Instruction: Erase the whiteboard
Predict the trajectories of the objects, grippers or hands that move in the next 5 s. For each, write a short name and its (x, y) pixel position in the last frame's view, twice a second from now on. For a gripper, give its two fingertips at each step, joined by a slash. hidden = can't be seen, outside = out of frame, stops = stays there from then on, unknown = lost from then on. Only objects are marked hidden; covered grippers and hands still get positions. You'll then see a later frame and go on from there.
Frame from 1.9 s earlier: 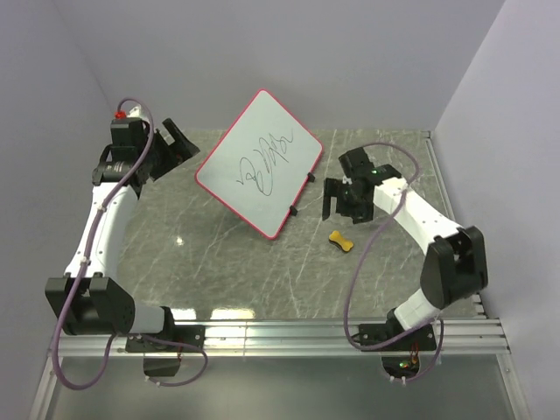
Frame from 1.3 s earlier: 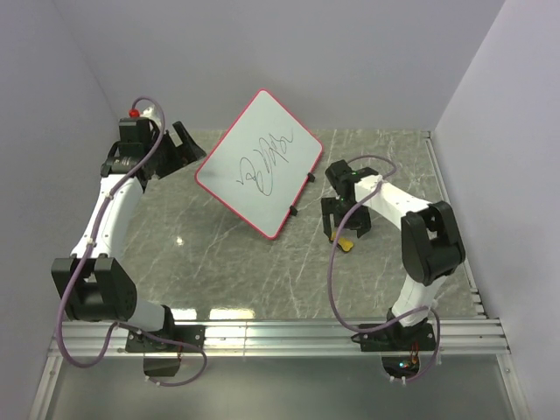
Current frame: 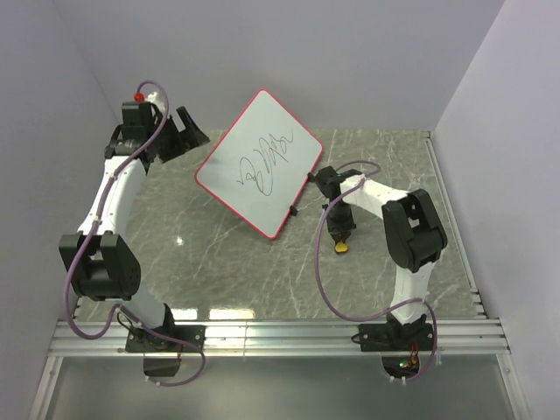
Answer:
red-framed whiteboard: (261, 164) (261, 165) (262, 166) (263, 168) (265, 171) stops
yellow bone-shaped eraser: (340, 242) (330, 229) (320, 213) (305, 196) (267, 181) (250, 183) (268, 185) (279, 195) (271, 195) (298, 199) (288, 190)
robot's left gripper: (184, 150)/(207, 138) (198, 124)/(219, 114) (221, 140)/(239, 132) (231, 156)/(246, 150) (240, 163)/(245, 161) stops
robot's right gripper: (340, 242)/(341, 242) (321, 225)/(325, 225) (319, 220)/(324, 220) (303, 192)/(307, 192) (257, 178)/(261, 178) (244, 180)/(248, 182) (267, 184)/(271, 186) (286, 196)/(291, 197) (250, 195)/(255, 196) (290, 201)/(294, 202) (285, 185)/(290, 186)

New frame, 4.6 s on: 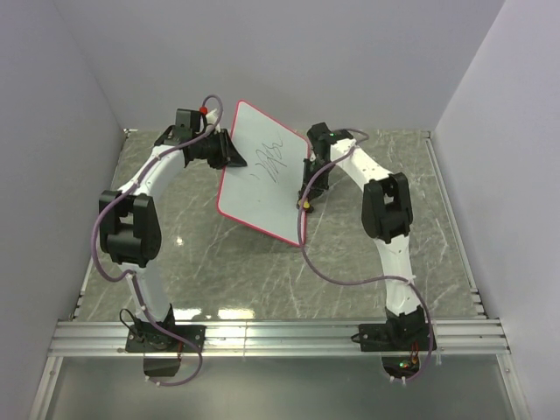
red-framed whiteboard: (265, 174) (265, 174) (267, 174) (272, 176) (273, 176) (273, 177) (275, 176) (277, 176) (278, 177) stops
yellow bone-shaped eraser: (305, 200) (280, 185) (272, 172) (290, 161) (273, 162) (274, 169) (292, 176) (282, 164) (288, 156) (298, 153) (283, 137)
robot's left gripper: (241, 165)/(245, 163) (242, 166)/(245, 164) (244, 165)/(247, 164) (252, 167)/(256, 165) (253, 168)/(257, 167) (254, 167)/(257, 166) (255, 167)/(259, 166) (259, 167)/(262, 166) (260, 168)/(264, 167) (261, 169)/(265, 168) (264, 171)/(267, 170)
robot's right gripper: (302, 200)/(306, 201) (277, 183)/(281, 184) (247, 175)/(251, 177) (288, 160)/(291, 163) (282, 165)/(287, 167) (260, 163)/(264, 165) (303, 182)/(307, 184) (268, 162)/(272, 164) (296, 153)/(299, 156) (299, 157)/(303, 159) (272, 132)/(275, 135)

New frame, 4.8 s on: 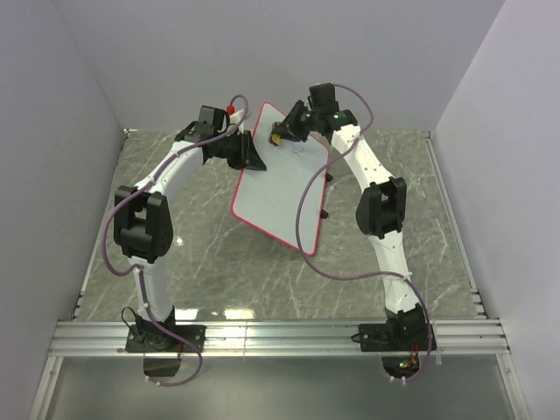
yellow bone-shaped eraser: (277, 135) (297, 143) (309, 145) (301, 124) (317, 132) (310, 135) (305, 149) (300, 163) (294, 177) (284, 201) (276, 237)
robot's left gripper: (263, 170)/(267, 169) (264, 171)/(267, 170) (265, 171)/(269, 170) (271, 173)/(275, 172) (270, 176)/(274, 175) stops
robot's right gripper: (274, 133)/(277, 136) (294, 142)/(298, 145) (312, 155)/(316, 158) (296, 117)/(298, 121) (321, 130)/(324, 134) (309, 132)/(313, 136) (308, 145)/(311, 148) (296, 159)/(300, 162) (292, 177)/(296, 179) (279, 197)/(283, 198) (269, 246)/(274, 246)

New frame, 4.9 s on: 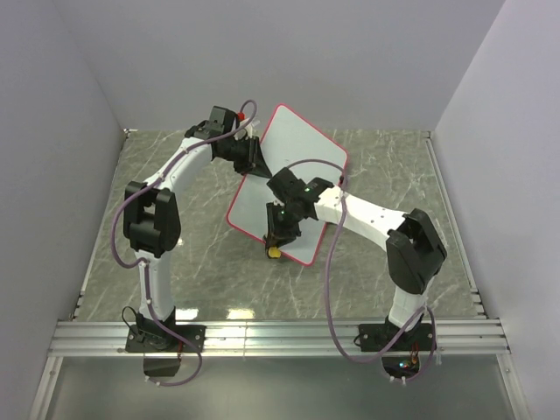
yellow bone-shaped eraser: (273, 247) (287, 191) (283, 160) (306, 172) (330, 189) (348, 228) (354, 248) (357, 253) stops
robot's left gripper: (268, 177)/(272, 176) (269, 179)/(273, 179) (267, 181)/(271, 180) (267, 181)/(271, 180) (270, 179)/(274, 178) (265, 181)/(277, 178) (267, 179)/(285, 173) (237, 163)/(259, 154) (205, 169)/(229, 158) (188, 180)/(215, 169) (173, 187)/(203, 175)
robot's right gripper: (269, 245)/(274, 245) (284, 189)/(288, 191) (280, 159)/(284, 161) (308, 173)/(313, 175) (325, 190)/(330, 192) (350, 230)/(355, 233) (350, 243)/(355, 245) (350, 250)/(355, 252) (343, 233)/(371, 242) (349, 212)/(373, 216) (364, 241)/(386, 242)

